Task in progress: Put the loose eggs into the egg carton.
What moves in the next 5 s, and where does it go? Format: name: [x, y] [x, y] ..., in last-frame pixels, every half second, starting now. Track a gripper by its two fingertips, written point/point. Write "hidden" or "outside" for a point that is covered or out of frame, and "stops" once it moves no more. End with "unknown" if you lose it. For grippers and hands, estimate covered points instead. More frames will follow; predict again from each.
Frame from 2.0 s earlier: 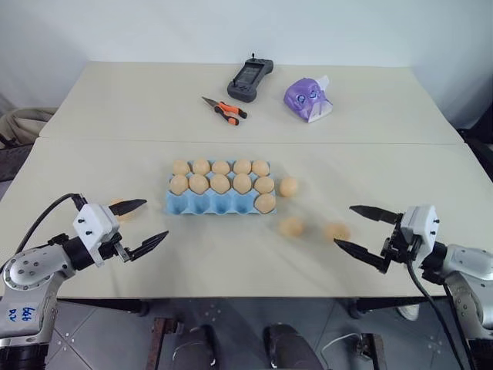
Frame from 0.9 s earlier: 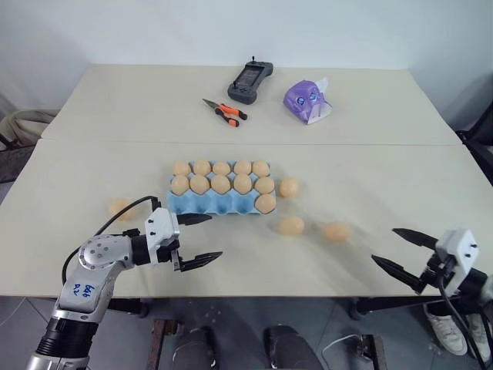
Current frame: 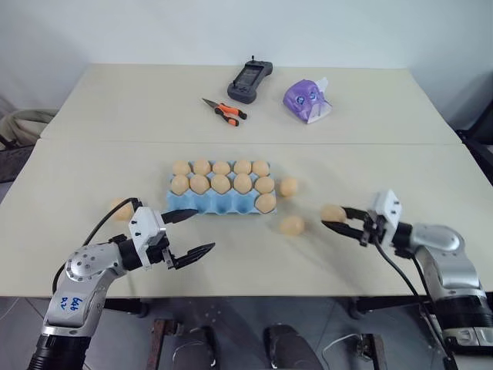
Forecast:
brown egg: [333, 215] [250, 195] [249, 200] [249, 201] [247, 201] [248, 202] [248, 203] [244, 203] stops
brown egg: [291, 225] [293, 224] [298, 225] [296, 226] [294, 224] [294, 211] [298, 206] [284, 203] [286, 202] [271, 197] [244, 192]
brown egg: [289, 187] [290, 185] [292, 187] [294, 187] [292, 187] [294, 188] [294, 188] [290, 187] [290, 181] [284, 177] [279, 177]
left gripper: [199, 210]/[216, 243] [202, 208]/[218, 244] [194, 210]/[211, 245] [207, 206]/[221, 241] [220, 203]/[231, 239] [213, 205]/[226, 239] [209, 207]/[224, 242] [207, 204]/[223, 238] [206, 204]/[222, 238] [194, 201]/[212, 233] [176, 200]/[197, 229]
right gripper: [337, 207]/[321, 221] [254, 186]/[241, 205] [271, 178]/[257, 210] [313, 194]/[297, 224] [336, 207]/[318, 233] [305, 209]/[293, 234] [303, 214]/[295, 235] [301, 197]/[288, 222] [286, 192]/[271, 217] [270, 187]/[256, 205] [244, 175]/[231, 199]

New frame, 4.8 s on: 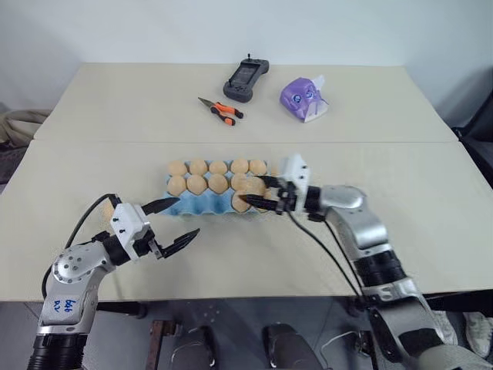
brown egg: [241, 201] [244, 200] [244, 199] [244, 200] [244, 200] [242, 200] [234, 201] [229, 202] [233, 201] [235, 201] [241, 202]
brown egg: [253, 187] [233, 196] [222, 201] [222, 202] [222, 202] [220, 203] [212, 204] [207, 204] [211, 204] [213, 204] [219, 204]
brown egg: [279, 177] hidden hidden [287, 193] [286, 193] [289, 193] [239, 184] [194, 194] [187, 203] [190, 203] [196, 203]
brown egg: [114, 211] [117, 209] [119, 208] [121, 208] [120, 209] [117, 210] [110, 213] [103, 216] [106, 214] [110, 213] [117, 210]
left gripper: [180, 198]/[200, 228] [170, 201]/[193, 229] [182, 200]/[203, 229] [210, 195]/[227, 227] [198, 196]/[217, 227] [179, 197]/[203, 226] [143, 202]/[171, 224] [123, 209]/[156, 228] [118, 213]/[151, 230] [81, 226]/[120, 234] [61, 234]/[103, 235]
right gripper: [253, 177]/[238, 196] [235, 173]/[222, 202] [275, 181]/[258, 210] [347, 193]/[324, 214] [301, 180]/[289, 206] [284, 182]/[278, 201] [230, 173]/[227, 190] [188, 173]/[181, 198] [219, 179]/[212, 210] [279, 192]/[271, 226] [296, 202]/[287, 236]

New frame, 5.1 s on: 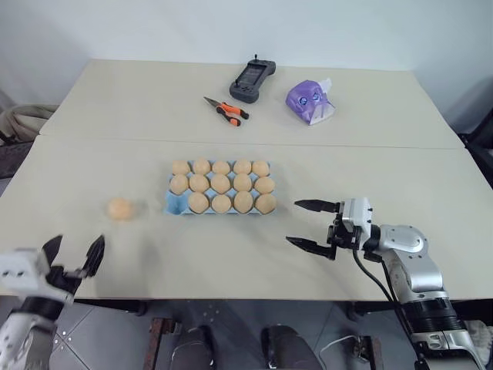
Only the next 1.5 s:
brown egg: [119, 209] [116, 214] [140, 200] [173, 190]
left gripper: [62, 234]/[103, 234] [104, 211]/[128, 212] [139, 190]/[157, 196] [172, 175]/[190, 188]
right gripper: [293, 203]/[285, 237] [283, 203]/[275, 240] [282, 201]/[273, 237] [289, 197]/[277, 232]

